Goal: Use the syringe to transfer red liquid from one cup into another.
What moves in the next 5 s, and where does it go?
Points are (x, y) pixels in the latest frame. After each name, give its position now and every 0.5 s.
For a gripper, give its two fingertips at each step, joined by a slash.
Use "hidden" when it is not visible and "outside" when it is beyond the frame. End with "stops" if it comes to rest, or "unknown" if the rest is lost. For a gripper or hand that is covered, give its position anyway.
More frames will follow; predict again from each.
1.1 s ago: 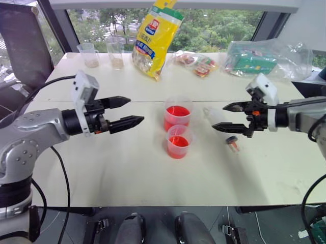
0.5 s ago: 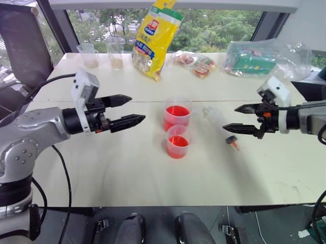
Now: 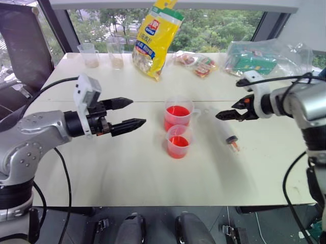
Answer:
large clear plastic syringe: (221, 127) (221, 127) (219, 126) (204, 69) (184, 78) (176, 93) (174, 97) (174, 97) (175, 97) (176, 94) (177, 92)
left gripper: (133, 101)/(146, 120) (134, 101)/(148, 120) (129, 100)/(143, 119) (127, 80)/(141, 97) (139, 66)/(153, 83) (154, 63)/(167, 80) (170, 69)/(182, 85) (175, 77)/(178, 80) (177, 76)/(181, 78) (175, 73)/(181, 80) (172, 70)/(181, 84)
right gripper: (231, 107)/(215, 116) (221, 113)/(206, 126) (214, 115)/(205, 124) (202, 59)/(193, 63) (188, 66)/(174, 71) (181, 83)/(167, 89) (178, 88)/(165, 95) (178, 88)/(164, 94) (179, 88)/(166, 94) (180, 88)/(167, 94) (181, 86)/(168, 94)

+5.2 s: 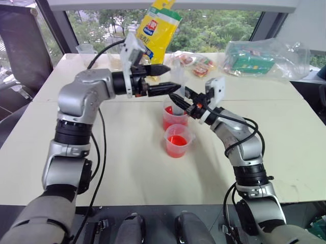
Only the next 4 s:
large clear plastic syringe: (177, 91) (184, 74) (181, 100) (180, 108) (180, 110) (178, 110) (177, 110) (179, 105) (201, 99)
left gripper: (171, 69)/(181, 86) (149, 68)/(160, 86) (154, 62)/(165, 80) (172, 63)/(179, 77) (178, 70)/(181, 77) (179, 75)/(180, 78) (177, 76)/(178, 83) (156, 74)/(163, 88) (143, 83)/(154, 100)
right gripper: (182, 86)/(169, 94) (187, 66)/(172, 75) (184, 91)/(171, 99) (183, 99)/(170, 108) (183, 101)/(169, 110) (180, 100)/(166, 109) (179, 99)/(165, 109) (181, 93)/(167, 102) (201, 88)/(190, 94)

